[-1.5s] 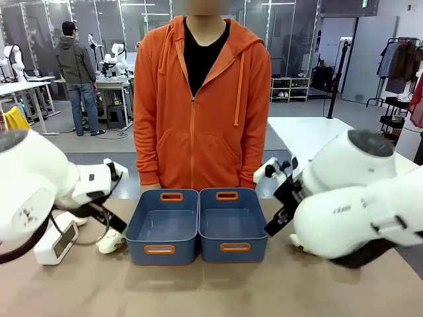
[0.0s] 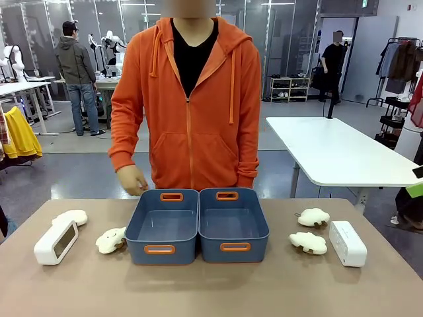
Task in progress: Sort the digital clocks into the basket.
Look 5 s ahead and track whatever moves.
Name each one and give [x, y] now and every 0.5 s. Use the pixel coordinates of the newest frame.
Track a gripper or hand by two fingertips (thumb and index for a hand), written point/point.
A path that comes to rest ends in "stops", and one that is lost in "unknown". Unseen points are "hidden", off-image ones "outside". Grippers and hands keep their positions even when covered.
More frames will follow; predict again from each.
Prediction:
white digital clock: [348, 244] [348, 244] [348, 244] [348, 244] [348, 244] [348, 244] [348, 244] [348, 244] [349, 244] [349, 232] [408, 197]
white plush sheep: [112, 240] [120, 218] [128, 196] [135, 174] [185, 200] [234, 226] stops
white plush sheep: [313, 218] [313, 218] [313, 218] [313, 218] [313, 218] [313, 218] [313, 218] [313, 218] [313, 218] [313, 218] [291, 203]
hand on the left: [146, 187]/[141, 194] [146, 180]/[134, 190] [147, 173]/[127, 185] [147, 166]/[120, 181] [193, 184]/[173, 196] [239, 201]/[227, 211] [195, 185]/[190, 192] [146, 203]/[141, 210] [170, 199]/[165, 205] [176, 192]/[172, 199] [178, 191]/[173, 197]
hand on the right: [239, 200]/[243, 207] [243, 199]/[247, 206] [247, 198]/[251, 205] [252, 197]/[256, 203] [254, 194]/[257, 200] [256, 192]/[259, 197] [247, 185]/[251, 192] [249, 185]/[254, 192] [255, 188]/[259, 195] [293, 211]/[312, 213] [283, 193]/[295, 213]
robot's right gripper: [414, 175]/[408, 191] [418, 175]/[411, 191] [416, 175]/[410, 191] [416, 175]/[410, 191] [407, 181]/[393, 193] [378, 200]/[347, 202] [374, 224]/[341, 223] [365, 242]/[332, 239] [358, 252]/[335, 250] [353, 241]/[335, 239] [413, 206]/[396, 204]

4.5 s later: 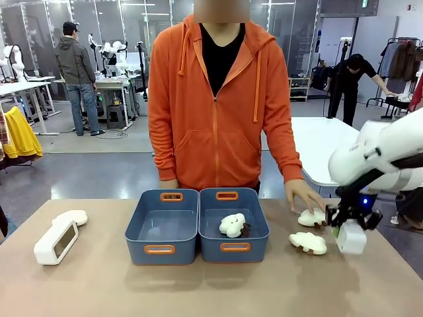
white digital clock: [349, 232] [408, 197] hidden [419, 178] [347, 159] [228, 159] [177, 190] [170, 213] [167, 221] [164, 228] [163, 232]
white plush sheep: [313, 218] [291, 203] [250, 193] [227, 225] [217, 225] [220, 230] stops
hand on the left: [176, 192]/[172, 199] [178, 191]/[173, 197] [178, 192]/[173, 198] [176, 189]/[171, 196] [173, 196]/[168, 202] [167, 200]/[162, 206] [165, 200]/[159, 207] outside outside outside outside
hand on the right: [293, 211]/[312, 213] [283, 193]/[295, 213] [245, 180]/[254, 204] [213, 215]/[219, 229] [225, 169]/[234, 181] [246, 166]/[250, 172] outside outside outside outside [262, 193]/[266, 199]
robot's right gripper: [353, 241]/[335, 239] [413, 206]/[396, 204] outside outside [358, 162]/[352, 170] [215, 158]/[207, 170] [182, 189]/[173, 202] [171, 214]/[162, 228] [171, 212]/[159, 231] stops

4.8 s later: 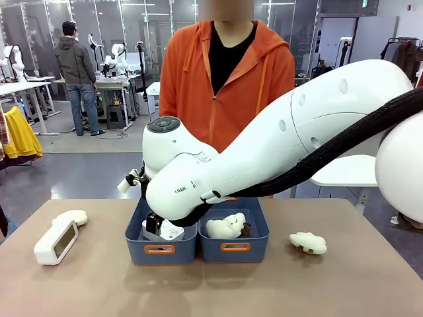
white plush sheep: [70, 219] [70, 219] [72, 218] [78, 218] [84, 217] [90, 216] [111, 210] [130, 188] [188, 161] [227, 217] [230, 223]
hand on the left: outside outside [142, 192]/[134, 200] [132, 196]/[118, 206] [121, 200]/[102, 211] [111, 204]/[86, 217] [117, 201]/[96, 217] [133, 176]/[123, 200] [185, 150]/[182, 172] [225, 203]/[216, 211] [223, 204]/[215, 211]
hand on the right: [262, 193]/[266, 199] outside outside outside outside outside [232, 195]/[236, 202] [243, 194]/[249, 200] [254, 195]/[259, 200] [266, 195]/[270, 199] [263, 194]/[268, 198]
robot's left gripper: outside outside outside outside outside outside outside outside outside [35, 219]/[13, 208] [62, 233]/[37, 229]
robot's right gripper: [171, 212]/[157, 233] [172, 207]/[158, 229] [215, 177]/[201, 196] [216, 176]/[202, 195] [217, 175]/[203, 192] [250, 163]/[234, 175] [346, 159]/[333, 152] [395, 180]/[390, 170] [388, 173]/[382, 164] stops

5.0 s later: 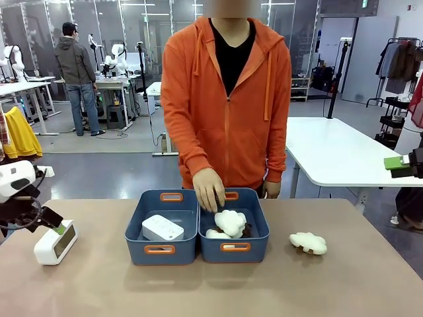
white digital clock: [56, 242] [56, 242] [56, 242] [58, 232] [114, 203] [131, 215] [149, 226] [157, 229] [161, 229] [165, 229] [165, 229]
white plush sheep: [308, 243] [308, 243] [308, 243] [308, 243] [308, 243] [298, 233] [288, 223] [276, 222] [265, 224] [256, 225] [256, 225]
hand on the left: [223, 204]/[215, 211] [184, 186]/[178, 192] [149, 199]/[143, 205] [166, 196]/[161, 202] [173, 191]/[169, 198] [176, 188]/[171, 195] [179, 185]/[174, 191] [175, 190]/[170, 195] [169, 195]/[164, 201] [163, 200]/[158, 206] [160, 201]/[154, 207]
hand on the right: [263, 194]/[268, 198] [245, 190]/[251, 196] [247, 187]/[253, 194] [258, 186]/[262, 193] [289, 195]/[293, 199] [283, 200]/[291, 212] [278, 204]/[289, 224] [275, 197]/[284, 215] [272, 186]/[277, 200] [268, 178]/[270, 189] [258, 184]/[260, 192]
robot's left gripper: [62, 233]/[37, 229] [67, 243]/[41, 239] [62, 247]/[58, 246] [71, 240]/[57, 239] [121, 207]/[109, 207] [170, 217]/[158, 216] [175, 217]/[156, 216] [168, 215]/[149, 214] [108, 204]/[105, 200] outside/[8, 172] outside

